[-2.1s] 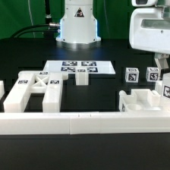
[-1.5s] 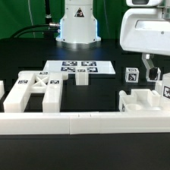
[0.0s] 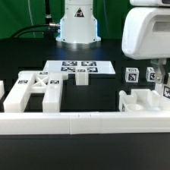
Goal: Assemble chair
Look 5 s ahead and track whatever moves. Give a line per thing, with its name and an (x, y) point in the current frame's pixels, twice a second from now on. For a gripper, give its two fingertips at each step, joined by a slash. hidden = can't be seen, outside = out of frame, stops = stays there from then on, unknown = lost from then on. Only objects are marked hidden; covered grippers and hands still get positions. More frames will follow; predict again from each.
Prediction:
white chair seat: (148, 105) (146, 104) (141, 102) (131, 100) (131, 102) stops
white chair leg: (168, 90) (168, 90) (164, 90) (150, 89) (149, 89) stops
gripper: (162, 82)/outside (167, 81)/outside (159, 80)/outside (143, 78)/(158, 82) (136, 63)/outside (123, 48)/(161, 52) (118, 46)/(154, 48) (77, 52)/(108, 55) (66, 57)/(96, 59) (71, 58)/(101, 59) (69, 65)/(98, 64)

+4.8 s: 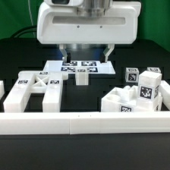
white chair leg: (82, 76) (82, 76) (82, 76) (82, 76) (82, 76) (82, 76) hidden hidden (82, 60) (87, 62) (92, 65)
gripper: (70, 62)/(99, 62) (69, 66)/(97, 65) (68, 68)/(95, 67) (69, 69)/(96, 69) (70, 73)/(96, 72) (72, 77)/(98, 76) (76, 78)/(89, 78) (77, 74)/(88, 74) (76, 59)/(89, 59) (81, 58)/(94, 58) (82, 61)/(96, 61)

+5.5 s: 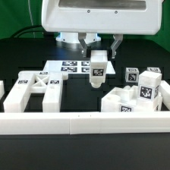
white chair leg: (98, 68) (105, 69) (111, 71) (116, 72) (115, 75) (115, 79) (115, 80) stops
gripper: (90, 56)/(106, 56) (93, 52)/(109, 52) (96, 49)/(112, 50) (109, 55)/(124, 56) (108, 61)/(124, 62) (109, 65)/(123, 66) (102, 64)/(127, 66) (83, 52)/(119, 55) (84, 52)/(121, 54) (97, 59)/(132, 59) (97, 65)/(131, 64)

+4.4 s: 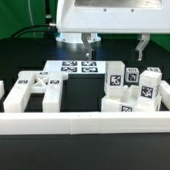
white chair seat: (131, 102) (131, 102) (131, 102) (131, 102) (133, 102) (137, 102) (138, 101) (140, 101) stops
white chair leg: (149, 89) (149, 89) (149, 89) (149, 89) (151, 89) (156, 89) (159, 87) (160, 86) (161, 85) stops
white chair leg: (114, 80) (114, 80) (114, 80) (114, 80) (115, 81) (119, 82) (122, 82) (124, 83) (126, 83) stops
gripper: (95, 59)/(131, 59) (97, 63)/(132, 63) (96, 68)/(130, 68) (106, 68)/(121, 68) (106, 68)/(121, 69) (111, 68)/(124, 71) (118, 69)/(127, 73) (117, 68)/(133, 75) (112, 69)/(143, 75) (111, 72)/(146, 73) (109, 73)/(144, 72)

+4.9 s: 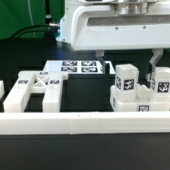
white chair seat: (141, 100) (141, 100) (141, 100) (144, 100) (147, 100) stops
white chair leg: (161, 85) (161, 85) (161, 85) (165, 85) (167, 85) stops
white chair leg: (126, 83) (127, 83) (127, 83) (129, 83) (131, 83) (133, 84) (133, 84) (133, 84) (133, 84) (132, 84) (131, 84)
gripper: (109, 73)/(145, 72) (115, 73)/(136, 72) (118, 73)/(133, 72) (121, 72)/(136, 73) (126, 72)/(137, 75) (123, 71)/(141, 77) (117, 71)/(151, 75) (114, 73)/(151, 74) (113, 75)/(147, 73) (122, 74)/(139, 74) (124, 74)/(140, 75)

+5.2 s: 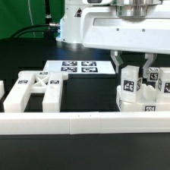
gripper: (124, 74)/(139, 75) (127, 74)/(137, 77) (126, 73)/(139, 78) (117, 73)/(148, 77) (113, 75)/(149, 76) (112, 77)/(147, 75) (122, 77)/(138, 76) (123, 76)/(138, 77) (125, 75)/(137, 78) (130, 75)/(137, 79) (129, 75)/(137, 80)

